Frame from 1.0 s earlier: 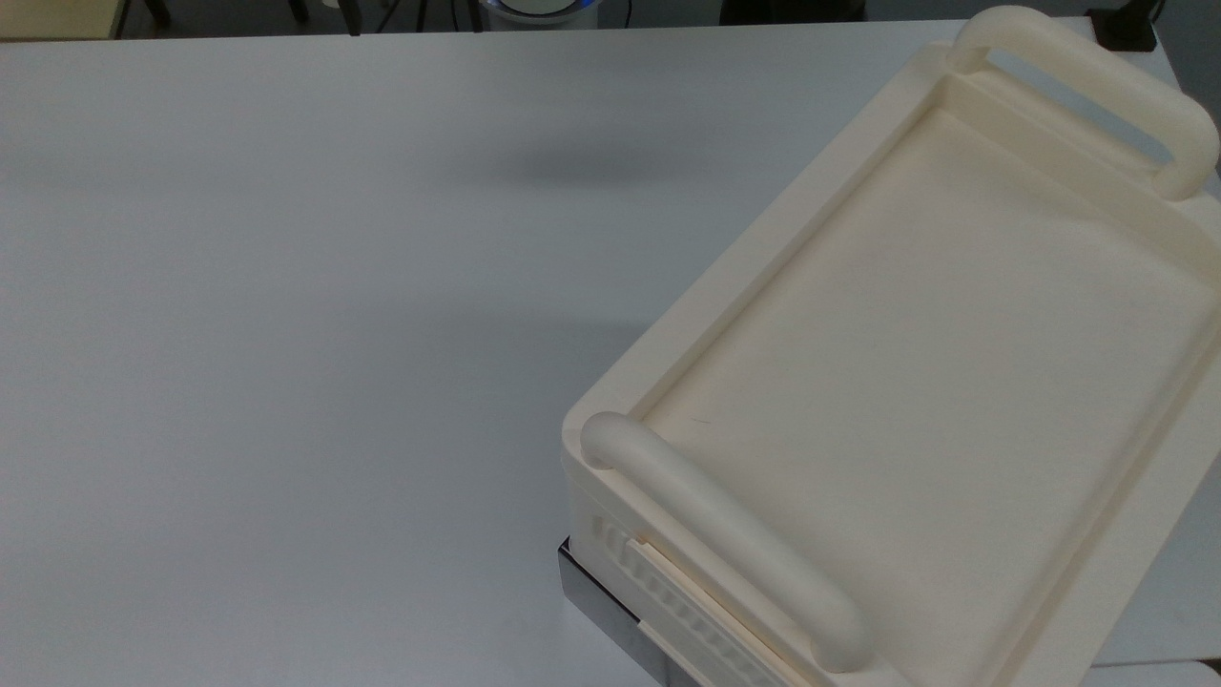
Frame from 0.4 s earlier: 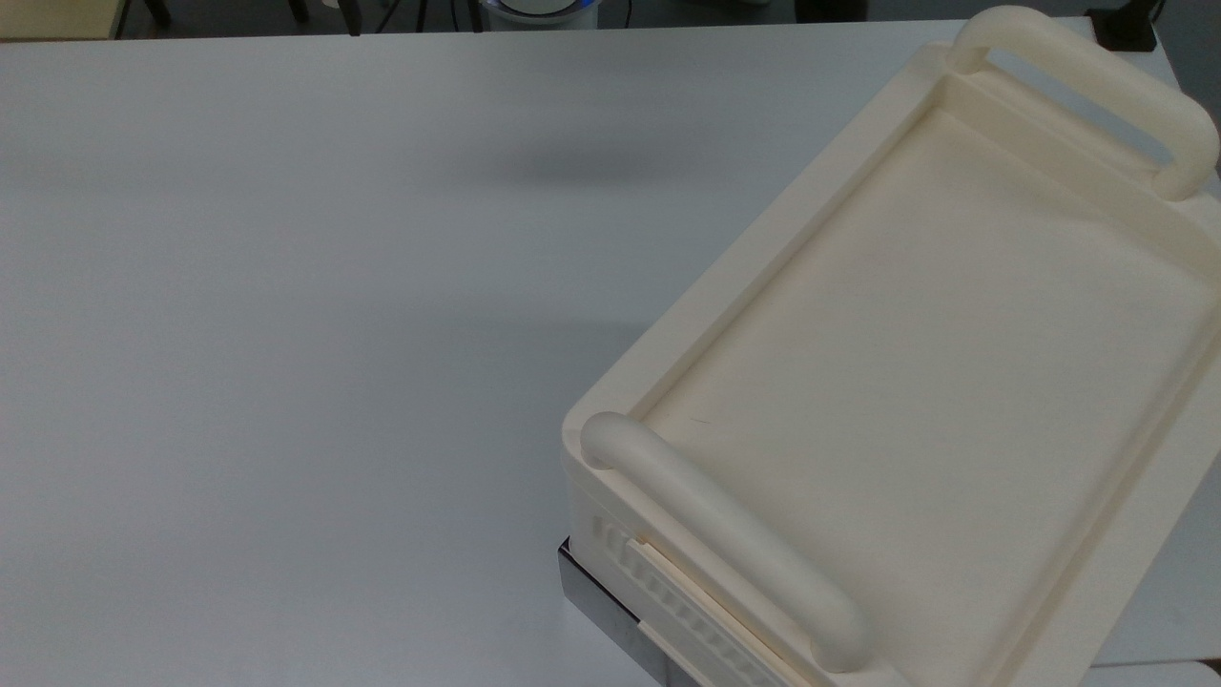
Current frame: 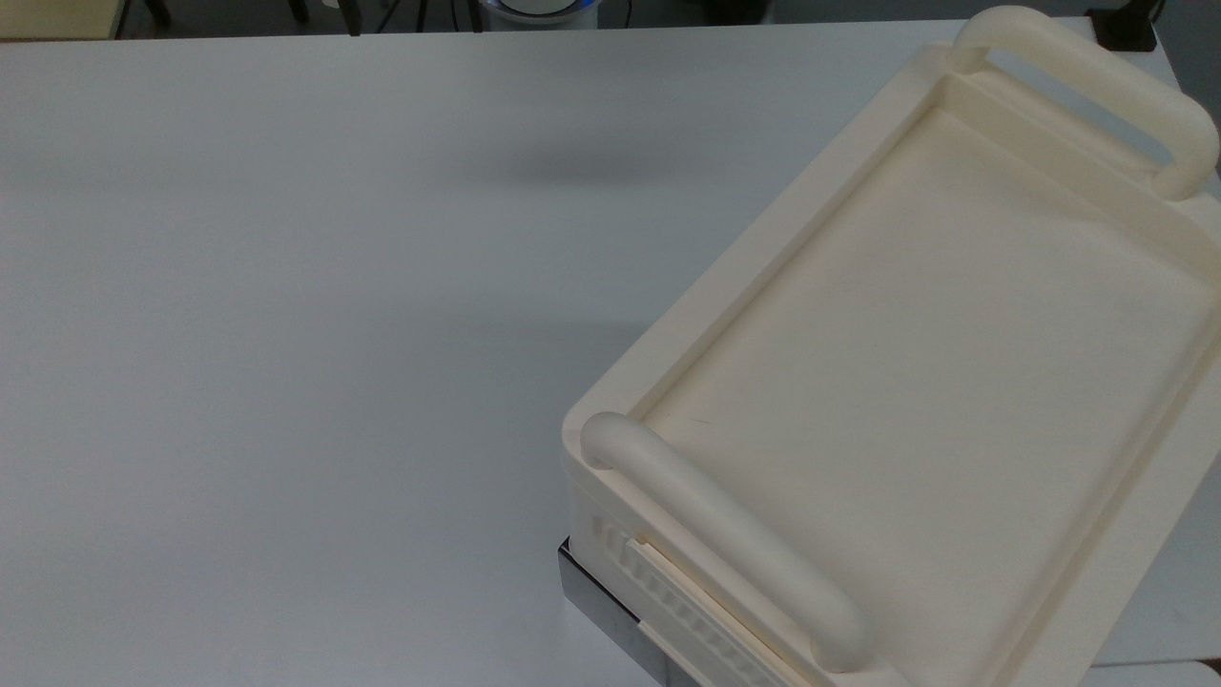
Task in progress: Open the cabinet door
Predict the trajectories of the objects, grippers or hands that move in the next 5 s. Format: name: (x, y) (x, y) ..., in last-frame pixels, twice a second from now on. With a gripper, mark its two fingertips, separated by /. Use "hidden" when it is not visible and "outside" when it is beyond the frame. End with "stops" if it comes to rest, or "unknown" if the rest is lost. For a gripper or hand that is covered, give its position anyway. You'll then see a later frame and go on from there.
black two-finger gripper: (355, 32)/(477, 29) (355, 32)/(477, 29) (355, 32)/(477, 29) (355, 32)/(477, 29) (358, 40)/(479, 22) (366, 39)/(485, 10) (408, 38)/(513, 4) (479, 38)/(561, 4) (563, 54)/(633, 18) (657, 108)/(720, 71) (752, 155)/(796, 121)

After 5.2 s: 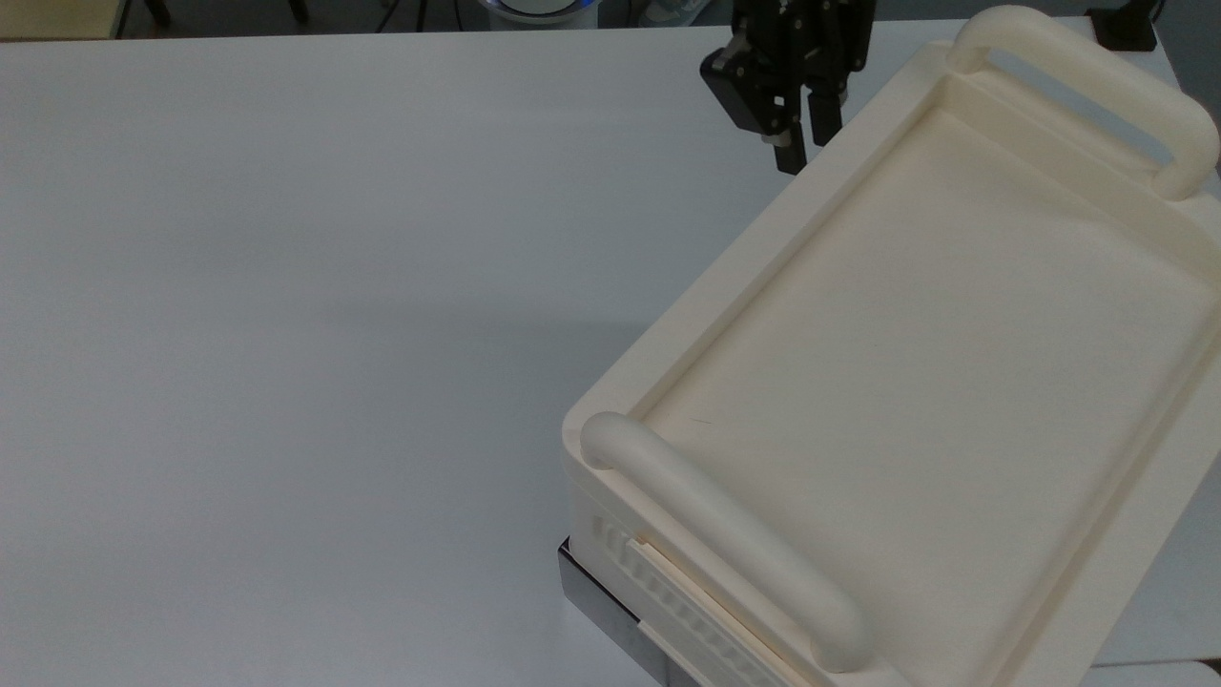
cream cabinet door with copper handle: hidden hidden hidden hidden (685, 235) (591, 242) (513, 271) (476, 296) (462, 307) stops
black two-finger gripper: (794, 170)/(828, 139) (817, 177)/(841, 156) (824, 174)/(839, 162) (786, 155)/(801, 145) (683, 124)/(708, 111) (478, 118)/(545, 96) (223, 99)/(338, 84) (86, 73)/(225, 65) outside outside outside

